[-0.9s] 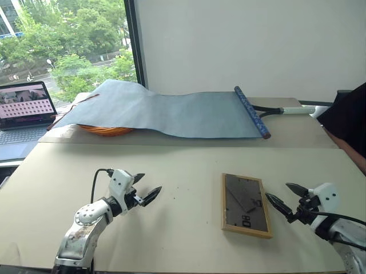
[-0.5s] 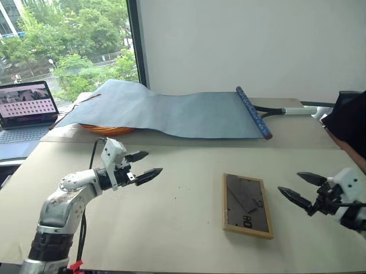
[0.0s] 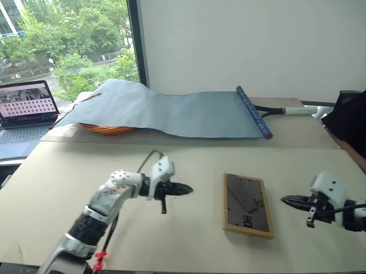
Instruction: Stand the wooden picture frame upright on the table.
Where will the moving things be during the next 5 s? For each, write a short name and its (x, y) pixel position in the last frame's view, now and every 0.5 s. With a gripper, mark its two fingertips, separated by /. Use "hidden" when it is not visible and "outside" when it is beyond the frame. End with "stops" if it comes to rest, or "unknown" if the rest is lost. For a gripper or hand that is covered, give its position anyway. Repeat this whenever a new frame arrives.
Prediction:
wooden picture frame: (246, 204) (237, 201) (194, 199) (194, 199) (196, 200) (198, 199) (187, 184) (183, 176) (188, 174) (192, 171) (187, 172)
left gripper: (193, 190)/(189, 188) (208, 206)/(204, 205) (172, 201)/(169, 201) (175, 204)/(171, 204) (184, 206)/(178, 207) (192, 204)/(187, 206) (182, 190)/(178, 193) (176, 183)/(173, 185) (180, 181)/(177, 183) (184, 178)/(181, 180) (179, 179)/(176, 181)
right gripper: (280, 199)/(284, 199) (257, 200)/(259, 203) (215, 197)/(217, 199) (220, 197)/(222, 198) (222, 197)/(225, 196) (218, 197)/(220, 198) (221, 184)/(225, 180) (212, 175)/(219, 161) (203, 181)/(210, 160) (194, 187)/(201, 159) (215, 172)/(219, 148)

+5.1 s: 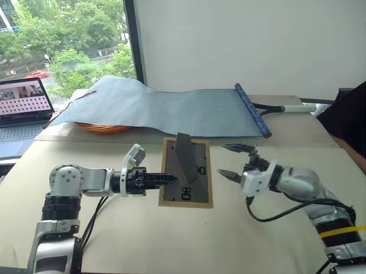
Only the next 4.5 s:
wooden picture frame: (186, 172) (186, 171) (185, 173) (184, 175) (183, 176) (188, 178) (195, 172) (218, 135) (214, 150) (211, 152)
left gripper: (178, 179)/(175, 182) (178, 179)/(176, 182) (177, 181)/(174, 183) (176, 182)/(173, 184) (174, 183)/(172, 186) (179, 186)/(176, 187) (161, 171)/(156, 174) (156, 174)/(148, 164) (158, 181)/(149, 168) (158, 182)/(149, 170)
right gripper: (218, 170)/(222, 146) (207, 159)/(209, 147) (207, 160)/(210, 146) (206, 161)/(211, 146) (206, 160)/(211, 145) (198, 156)/(197, 152) (206, 153)/(206, 149) (210, 159)/(214, 157) (206, 175)/(210, 172) (203, 183)/(208, 180)

